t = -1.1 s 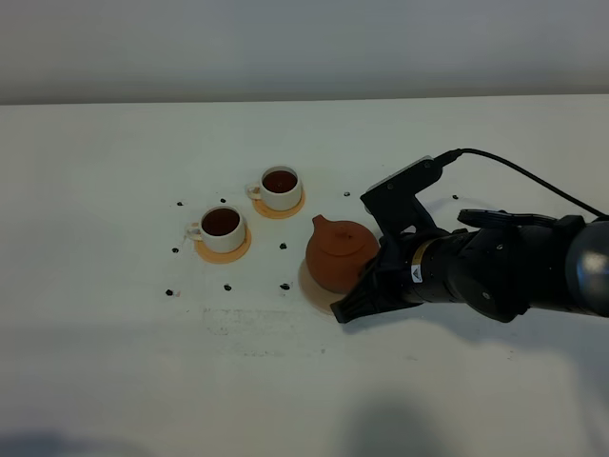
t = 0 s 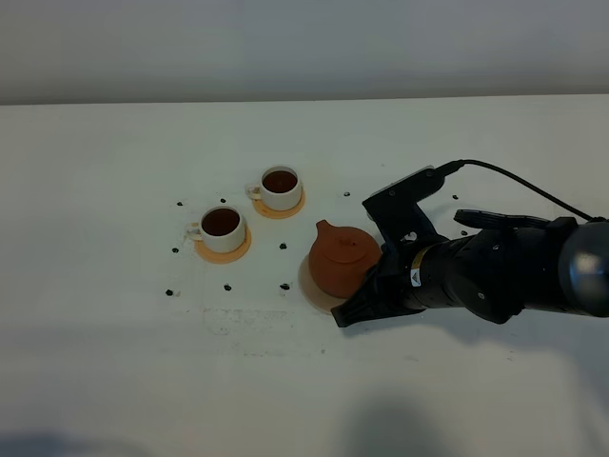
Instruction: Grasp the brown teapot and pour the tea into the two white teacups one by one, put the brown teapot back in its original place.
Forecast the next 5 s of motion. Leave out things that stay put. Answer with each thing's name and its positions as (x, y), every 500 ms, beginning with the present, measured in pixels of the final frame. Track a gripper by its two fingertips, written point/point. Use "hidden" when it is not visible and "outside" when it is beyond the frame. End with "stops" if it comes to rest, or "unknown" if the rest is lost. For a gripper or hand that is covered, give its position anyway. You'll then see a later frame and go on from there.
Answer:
black robot gripper: (364, 289)/(374, 282) (361, 294)/(371, 287) (356, 298)/(374, 287) (359, 277)/(378, 256) (369, 241)/(381, 208) (483, 163)/(494, 121) outside outside outside outside outside

